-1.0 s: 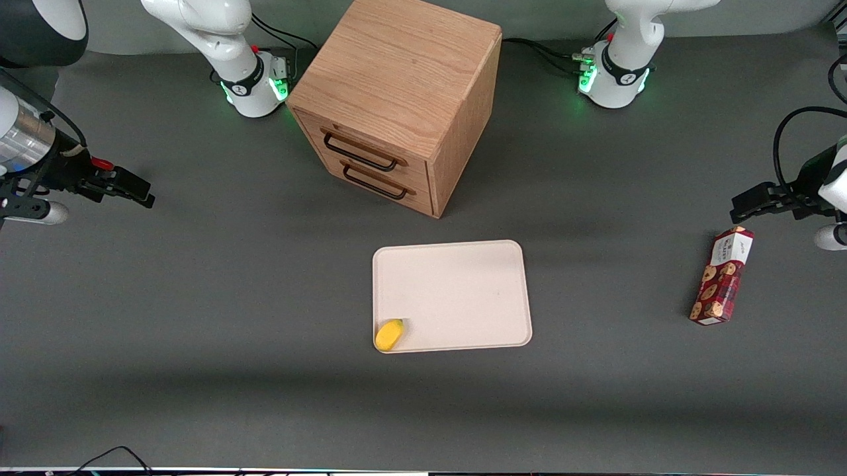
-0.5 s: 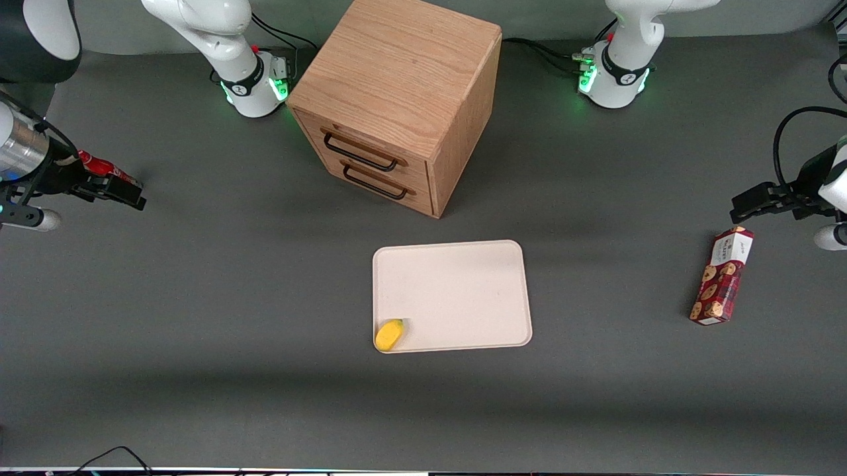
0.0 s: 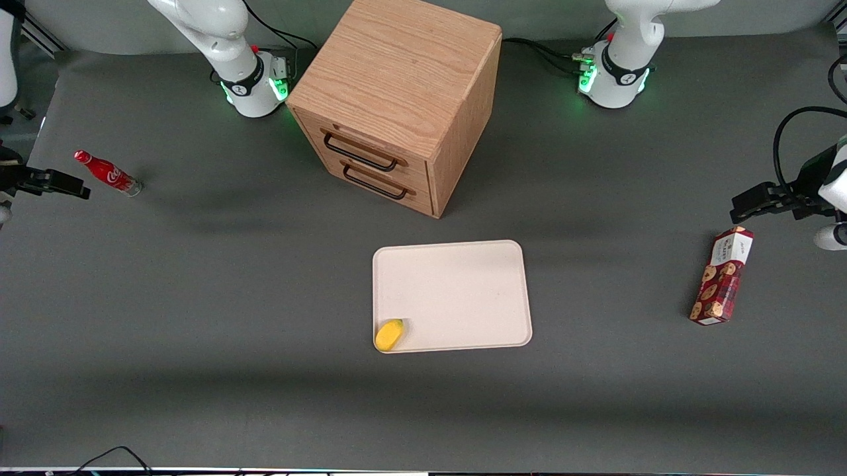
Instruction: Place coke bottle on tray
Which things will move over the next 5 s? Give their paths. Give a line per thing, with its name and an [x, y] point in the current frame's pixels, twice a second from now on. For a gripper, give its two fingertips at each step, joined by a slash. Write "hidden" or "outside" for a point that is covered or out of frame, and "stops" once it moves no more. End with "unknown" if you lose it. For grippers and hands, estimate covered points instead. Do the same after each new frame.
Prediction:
red coke bottle: [111, 175] [111, 175] [111, 175] [111, 175] [108, 175] [108, 175] [90, 180] [102, 196] [179, 213] [295, 250] [363, 272]
gripper: [43, 191]/[86, 194] [32, 168]/[71, 168] [57, 156]/[93, 157] [63, 160]/[98, 160] [75, 162]/[97, 162] [82, 163]/[94, 163] [68, 169]/[81, 169] [55, 179]/[72, 181] [147, 196]/[164, 201] [273, 232]/[290, 237] [350, 256]/[365, 262]

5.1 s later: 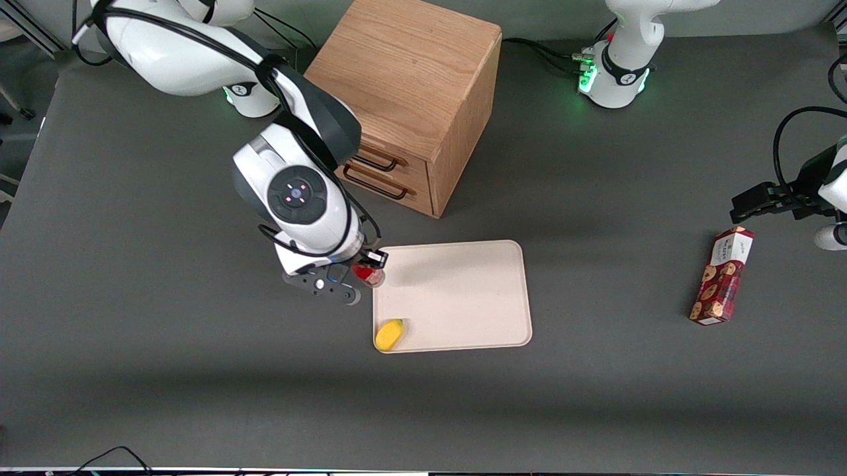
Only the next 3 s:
red coke bottle: [368, 274] [380, 284] stops
gripper: [353, 257]/[368, 262] [368, 274]/[382, 279] [372, 277]/[385, 282] [370, 277]/[387, 283] [351, 275]/[389, 287] [253, 270]/[298, 274] [145, 246]/[193, 247]

